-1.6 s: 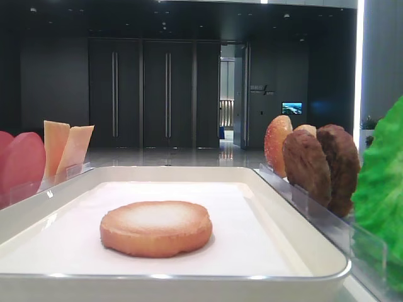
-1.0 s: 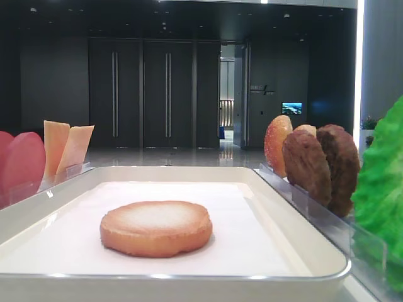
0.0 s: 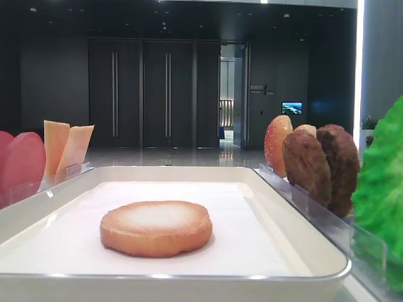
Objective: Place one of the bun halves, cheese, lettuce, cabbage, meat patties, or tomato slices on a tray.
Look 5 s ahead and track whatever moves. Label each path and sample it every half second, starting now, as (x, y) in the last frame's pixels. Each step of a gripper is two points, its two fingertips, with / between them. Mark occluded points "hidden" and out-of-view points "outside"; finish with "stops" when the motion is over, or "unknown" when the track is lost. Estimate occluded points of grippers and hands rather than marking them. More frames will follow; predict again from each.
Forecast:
green lettuce leaf: (392, 181) (392, 181) (392, 181) (392, 181) (392, 181) (392, 181) (392, 181) (392, 181) (389, 160) (383, 111) (234, 46)
robot's right gripper: outside outside outside outside (401, 73)/outside (394, 87)/outside (397, 87)/outside outside outside outside outside

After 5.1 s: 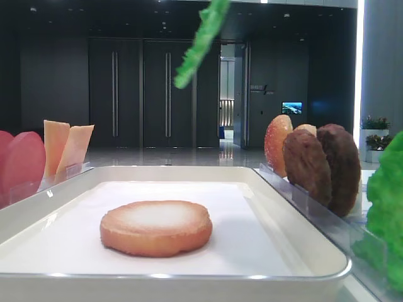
green lettuce leaf: (204, 35) (168, 71) (133, 108) (107, 142) (118, 165) (134, 180) (152, 189) (162, 203) (166, 211) stops
robot's right gripper: outside outside (93, 71)/(95, 73) (119, 87)/(121, 88) (127, 111)/(129, 112) (164, 134)/(166, 135) (180, 141)/(182, 142) (164, 136)/(223, 158) (200, 100)/(264, 113) (253, 47)/(311, 56) (375, 42)/outside

